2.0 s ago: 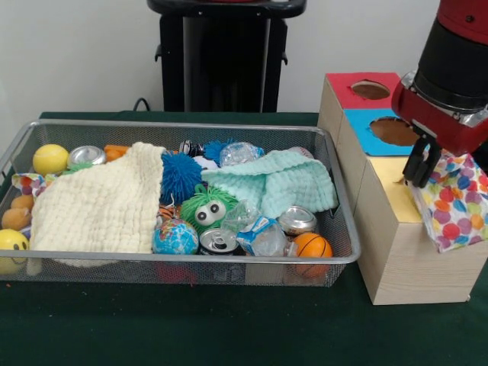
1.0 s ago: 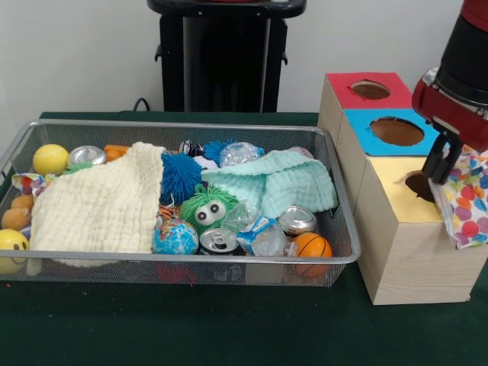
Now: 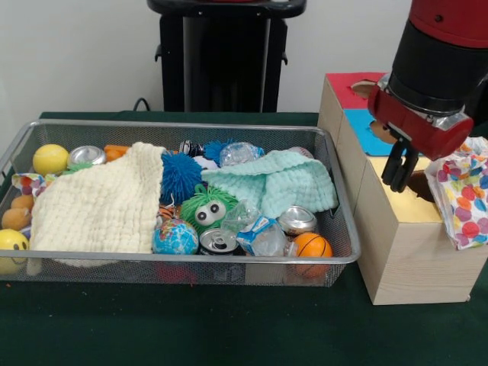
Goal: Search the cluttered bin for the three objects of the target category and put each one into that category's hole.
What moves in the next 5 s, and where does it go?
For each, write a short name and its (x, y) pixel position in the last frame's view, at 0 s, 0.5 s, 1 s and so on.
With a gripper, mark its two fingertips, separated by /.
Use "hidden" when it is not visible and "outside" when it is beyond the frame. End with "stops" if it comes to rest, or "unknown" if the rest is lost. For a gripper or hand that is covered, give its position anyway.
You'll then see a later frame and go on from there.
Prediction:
gripper: (387, 185)/(387, 185) (408, 160)/(408, 160) (430, 142)/(430, 142) (453, 159)/(453, 159) (467, 173)/(467, 173) outside outside outside (478, 201)/(478, 201) (462, 197)/(462, 197) (464, 189)/(464, 189)

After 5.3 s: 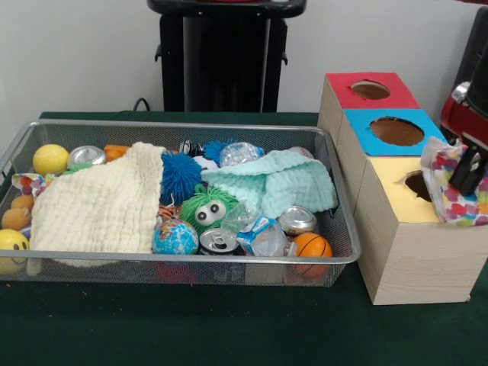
polka-dot tissue paper: (463, 182) (416, 245) (310, 337) (290, 345) stops
gripper: (458, 187)/(458, 187) (390, 217)/(390, 217) (307, 222)/(307, 222) (355, 214)/(355, 214) (383, 205)/(383, 205) (356, 233)/(356, 233) (341, 272)/(341, 272) (338, 288)/(337, 287) (356, 308)/(327, 283) (343, 329)/(312, 307) (322, 354)/(289, 336)

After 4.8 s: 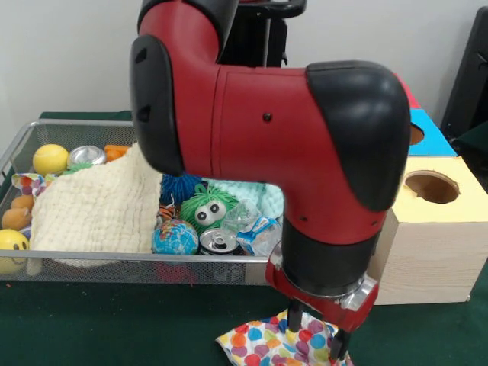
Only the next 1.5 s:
polka-dot tissue paper: (290, 345) (290, 346) (293, 347) (300, 352)
gripper: (327, 350)/(295, 331) (321, 360)/(288, 344) (330, 362)/(297, 349) (334, 362)/(303, 356)

